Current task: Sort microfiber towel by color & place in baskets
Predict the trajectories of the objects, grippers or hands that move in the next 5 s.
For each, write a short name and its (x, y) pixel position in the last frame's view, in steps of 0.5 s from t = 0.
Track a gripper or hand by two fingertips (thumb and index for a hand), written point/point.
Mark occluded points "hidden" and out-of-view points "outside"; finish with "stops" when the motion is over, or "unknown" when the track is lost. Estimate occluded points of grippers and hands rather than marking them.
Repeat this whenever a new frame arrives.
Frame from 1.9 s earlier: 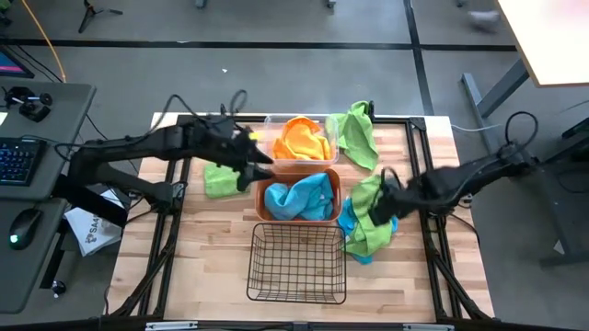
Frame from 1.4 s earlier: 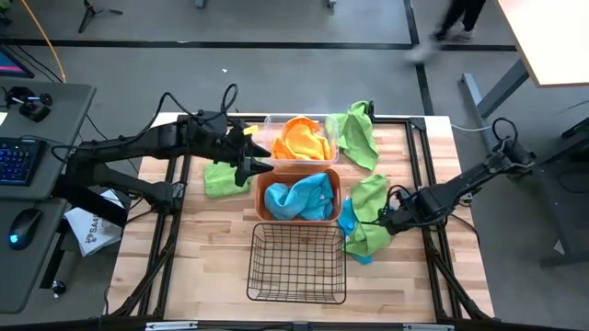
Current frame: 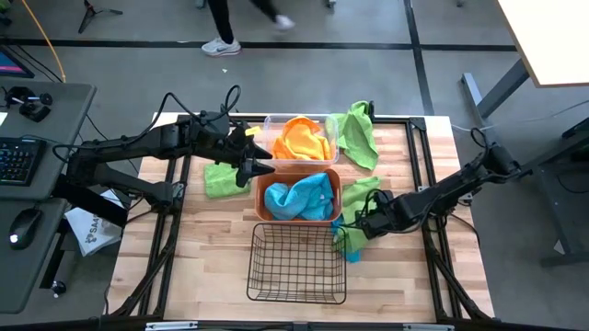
blue microfiber towel: (357, 231) (356, 232) (356, 232) (356, 232) (368, 242) (359, 202) (310, 176) (302, 190) (300, 194) stops
green microfiber towel: (359, 213) (359, 213) (359, 213) (359, 213) (368, 218) (372, 226) stops
robot's left gripper: (271, 158)/(274, 170) (275, 146)/(274, 159) (273, 153)/(273, 165) (273, 147)/(274, 159) (274, 142)/(275, 154) (273, 142)/(272, 156) (217, 114)/(209, 132) (210, 121)/(202, 139) (221, 124)/(214, 140) (225, 127)/(219, 144) (241, 129)/(238, 144)
robot's right gripper: (372, 220)/(374, 220) (387, 198)/(387, 198) (382, 245)/(387, 242) (374, 240)/(384, 226) (381, 233)/(381, 232) (385, 200)/(385, 200) (328, 163)/(328, 163) (302, 201)/(302, 201) (296, 200)/(298, 199) (301, 200)/(312, 194) (364, 244)/(373, 229)

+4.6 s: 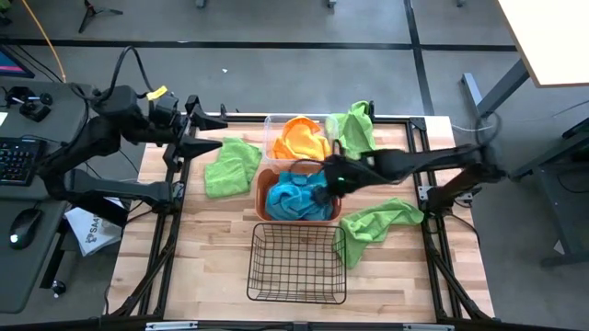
green microfiber towel: (373, 227) (371, 228) (371, 228) (352, 229) (329, 230) (306, 231) (301, 252) (296, 273) stops
robot's left gripper: (227, 126)/(222, 143) (244, 130)/(242, 145) (253, 135)/(252, 149) (243, 139)/(242, 152) (212, 121)/(211, 136) (213, 119)/(212, 135) (214, 121)/(213, 137) (216, 125)/(216, 141) (207, 129)/(218, 139) (224, 162)/(232, 172) (224, 170)/(229, 180)
robot's right gripper: (310, 200)/(322, 193) (366, 248)/(375, 233) (357, 240)/(361, 224) (366, 235)/(369, 227) (375, 224)/(375, 223) (321, 229)/(321, 229) (304, 255)/(304, 254) (303, 276)/(307, 263) (340, 230)/(350, 210) (362, 233)/(374, 217) (358, 242)/(369, 227)

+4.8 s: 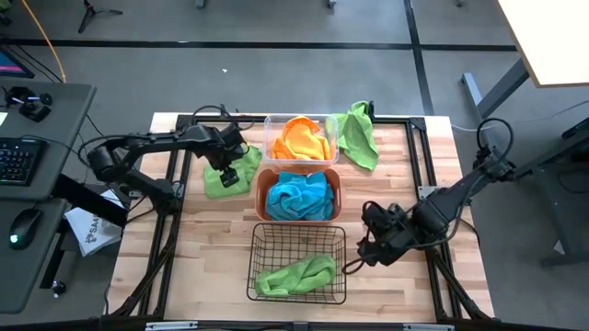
green microfiber towel: (231, 170) (232, 164) (234, 159) (252, 201) (279, 257) (286, 269) stops
green microfiber towel: (354, 134) (354, 134) (354, 134) (354, 134) (354, 134) (354, 134) (354, 134) (354, 134) (357, 141) (360, 148) (350, 190)
robot's left gripper: (226, 167)/(231, 177) (225, 175)/(226, 177) (219, 153)/(219, 153) (243, 198)/(243, 199) (277, 254)/(277, 255) (286, 256)/(283, 265) (272, 145)/(272, 152) (251, 106)/(255, 113) (236, 71)/(241, 76) (229, 54)/(233, 61) (240, 67)/(242, 75)
robot's right gripper: (359, 243)/(371, 228) (358, 243)/(369, 228) (355, 237)/(366, 221) (355, 223)/(367, 206) (365, 201)/(376, 183) (371, 180)/(385, 165) (361, 141)/(378, 140) (359, 130)/(373, 136) (361, 135)/(364, 137) (358, 115)/(358, 115) (330, 166)/(330, 166)

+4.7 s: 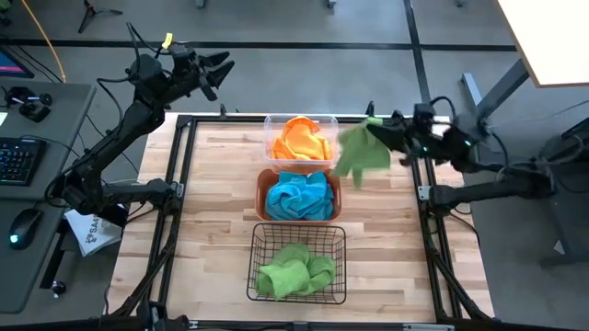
green microfiber towel: (362, 151) (341, 216) (321, 280) (311, 272) (301, 263) stops
robot's left gripper: (229, 54)/(234, 62) (250, 80)/(249, 89) (256, 92)/(252, 101) (228, 99)/(220, 111) (224, 108)/(217, 120) (226, 108)/(219, 119) (227, 107)/(221, 118) (256, 149)/(250, 157) (240, 170)/(238, 174) (241, 177)/(241, 177) (243, 179)/(243, 179)
robot's right gripper: (363, 125)/(363, 125) (312, 203)/(312, 203) (316, 254)/(316, 254) (298, 252)/(298, 252) (299, 265)/(299, 265) (303, 277)/(306, 269) (322, 263)/(323, 246) (362, 223)/(369, 210) (367, 208)/(368, 207) (371, 219)/(371, 219) (369, 191)/(369, 191)

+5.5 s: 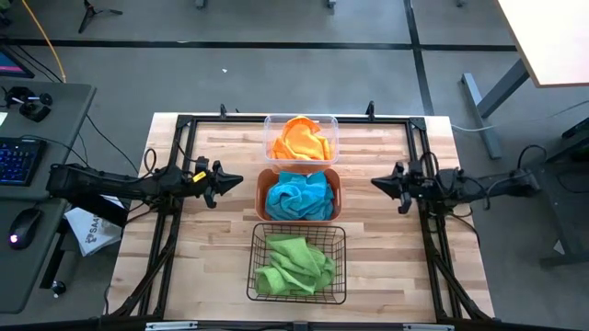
human hand: outside outside outside outside outside outside (1, 252)/(8, 245) (2, 245)/(13, 234) (4, 233)/(21, 217) (5, 229)/(23, 211) (4, 230)/(22, 212)

